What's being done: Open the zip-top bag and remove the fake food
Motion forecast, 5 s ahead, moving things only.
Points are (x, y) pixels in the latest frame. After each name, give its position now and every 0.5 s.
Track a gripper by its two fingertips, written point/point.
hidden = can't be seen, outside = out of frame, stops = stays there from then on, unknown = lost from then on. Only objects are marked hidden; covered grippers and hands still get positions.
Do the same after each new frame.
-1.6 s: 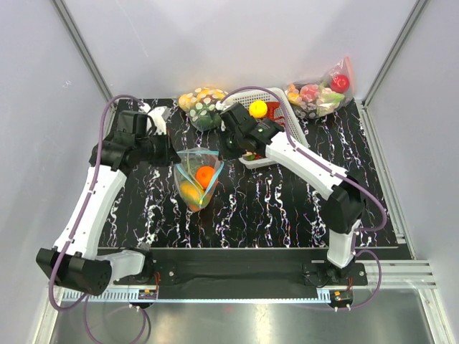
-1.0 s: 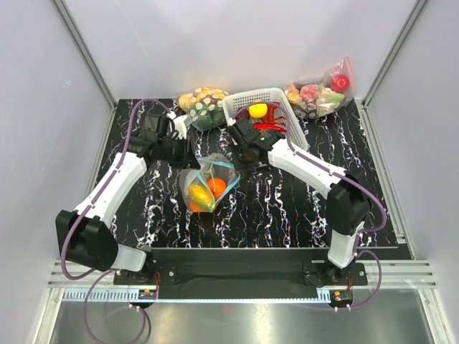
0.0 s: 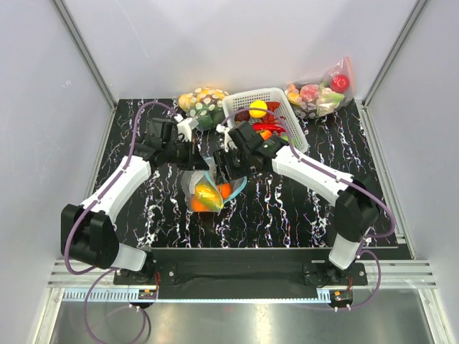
yellow-green toy mango: (208, 196) (209, 199) (209, 200) (204, 195) (203, 196) (201, 191) (199, 195) (200, 197) (201, 198) (203, 199) (205, 201)
toy orange: (200, 204) (198, 203) (196, 202) (194, 201) (193, 201) (191, 196) (189, 196) stops
green netted toy melon: (203, 177) (202, 177) (201, 176) (199, 175) (200, 174) (201, 173) (201, 172) (201, 170) (200, 169) stops
robot's left gripper: (209, 167)/(209, 167) (210, 176)/(210, 176) (213, 176)/(213, 176) (210, 163)/(210, 163) (212, 167)/(212, 167) (222, 160)/(222, 160) (213, 164)/(222, 165) (190, 168)/(203, 171) (187, 185)/(199, 186) (194, 189)/(195, 189) (196, 191)/(196, 191)
robot's right gripper: (217, 183)/(229, 178) (218, 193)/(230, 188) (216, 197)/(228, 192) (221, 186)/(235, 179) (218, 189)/(231, 183) (211, 198)/(223, 191) (207, 195)/(219, 189) (206, 195)/(218, 189) (206, 195)/(219, 189) (207, 197)/(219, 191) (208, 197)/(222, 192)

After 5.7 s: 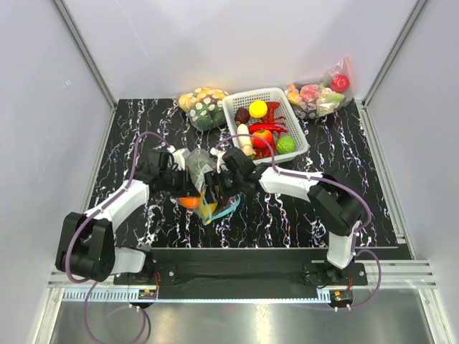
yellow-green toy mango: (208, 203) (209, 204) (220, 205) (226, 204) stops
toy orange: (189, 199) (189, 199) (195, 201) stops
toy orange: (218, 190) (218, 189) (219, 185) (220, 182) (221, 181) stops
robot's left gripper: (200, 195)/(200, 195) (199, 194)/(199, 194) (197, 190)/(197, 190) (195, 187)/(195, 187) (201, 187)/(211, 186) (204, 193)/(216, 193) (215, 195)/(215, 195) stops
robot's right gripper: (204, 202)/(218, 197) (207, 202)/(217, 198) (218, 201)/(229, 196) (223, 201)/(234, 197) (223, 199)/(234, 195) (223, 198)/(234, 195) (223, 197)/(234, 194) (224, 195)/(239, 192) (227, 192)/(243, 189) (223, 196)/(239, 193) (221, 197)/(233, 196)

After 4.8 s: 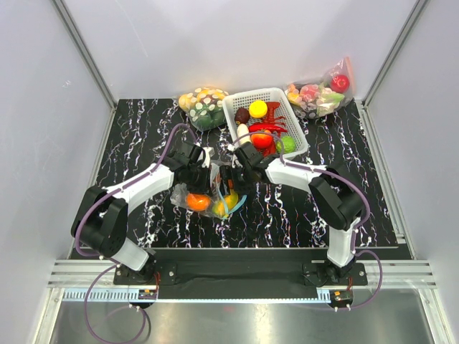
clear zip-top bag with blue seal: (208, 189) (208, 189) (205, 185) (203, 183) (202, 183) (202, 182) (202, 181) stops
yellow-green toy mango: (225, 204) (232, 204) (243, 186) (256, 155) (259, 139) (255, 121) (253, 121) stops
toy orange: (198, 201) (198, 201) (194, 197) (191, 194) (189, 193) (189, 193) (191, 192) (193, 191) (196, 191) stops
robot's left gripper: (212, 195)/(212, 195) (212, 195)/(212, 195) (210, 193)/(210, 193) (203, 190)/(203, 190) (203, 189)/(203, 189) (203, 188)/(203, 188) (203, 187)/(203, 187) (207, 183)/(207, 183) (209, 180)/(209, 180) (211, 180)/(211, 180) (199, 177)/(212, 177)
robot's right gripper: (220, 198)/(235, 196) (228, 196)/(241, 195) (242, 181)/(256, 182) (254, 142)/(268, 144) (259, 135)/(272, 138) (253, 113)/(265, 117) (251, 109)/(269, 112) (261, 116)/(280, 115) (234, 174)/(243, 172) (224, 189)/(231, 187) (218, 189)/(225, 188)

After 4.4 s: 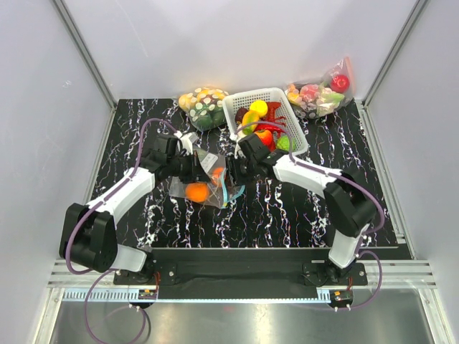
toy orange: (197, 191) (197, 192) (197, 193) (198, 193) (200, 193) (205, 193) (210, 193) (214, 190) (216, 189) (223, 189) (233, 187)
robot's left gripper: (210, 180)/(210, 180) (203, 180)/(214, 179) (169, 184)/(187, 180) (173, 193)/(190, 189) (183, 190)/(190, 188) (191, 192)/(192, 191) (198, 193)/(200, 192) (201, 192)/(203, 192) (203, 192)/(203, 192) (200, 193)/(200, 193) (194, 192)/(194, 192)
robot's right gripper: (225, 186)/(232, 185) (218, 189)/(225, 188) (218, 189)/(225, 188) (218, 189)/(225, 188) (218, 189)/(225, 188) (215, 188)/(223, 187) (211, 192)/(226, 189) (208, 195)/(226, 190) (209, 193)/(224, 188) (216, 195)/(232, 189) (227, 191)/(244, 185)

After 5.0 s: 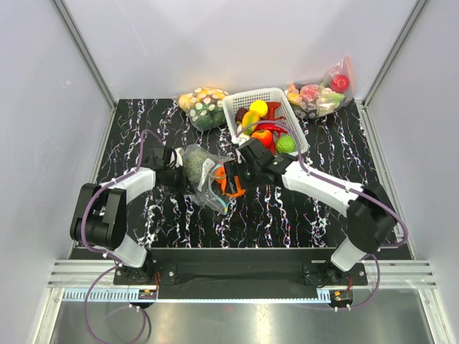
yellow-green toy mango: (250, 122) (250, 122) (250, 122) (250, 122) (250, 121) (250, 120) (250, 119) (250, 118) (252, 114) (254, 110) (254, 110)
toy orange: (234, 187) (266, 147) (282, 114) (276, 113) (273, 114) (272, 114) (272, 115) (272, 114) (275, 111) stops
white plastic basket: (265, 127) (265, 127) (265, 127) (265, 127) (265, 127) (265, 127) (265, 127) (265, 125) (266, 120) stops
robot's right gripper: (228, 190)/(246, 184) (266, 150)/(285, 152) (276, 113)/(295, 116) (269, 115)/(287, 117) (268, 114)/(288, 115) (269, 124)/(290, 124) (238, 168)/(254, 164) (226, 175)/(241, 174) (220, 174)/(234, 174) (219, 180)/(230, 180) (225, 181)/(226, 181)

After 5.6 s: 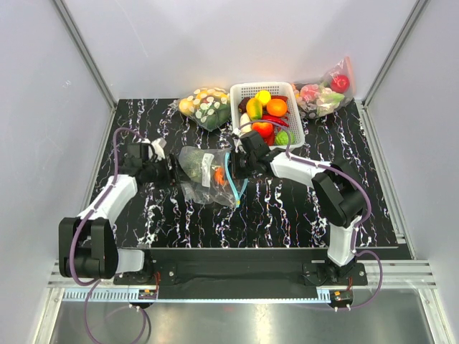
toy orange: (223, 176) (222, 176) (222, 176) (222, 178) (226, 183) (227, 185) (227, 185) (226, 185) (225, 184) (226, 184) (232, 185)
robot's left gripper: (177, 184)/(190, 180) (171, 172)/(184, 165) (179, 170)/(185, 165) (183, 169)/(183, 169) (179, 170)/(179, 170) stops
robot's right gripper: (225, 178)/(225, 178) (224, 180)/(224, 180) (223, 179)/(223, 179) (220, 180)/(220, 180) (218, 179)/(218, 179) (215, 176)/(215, 176) (217, 177)/(229, 174) (219, 180)/(236, 174) (215, 187)/(232, 179) (216, 190)/(231, 182) (223, 190)/(239, 182)

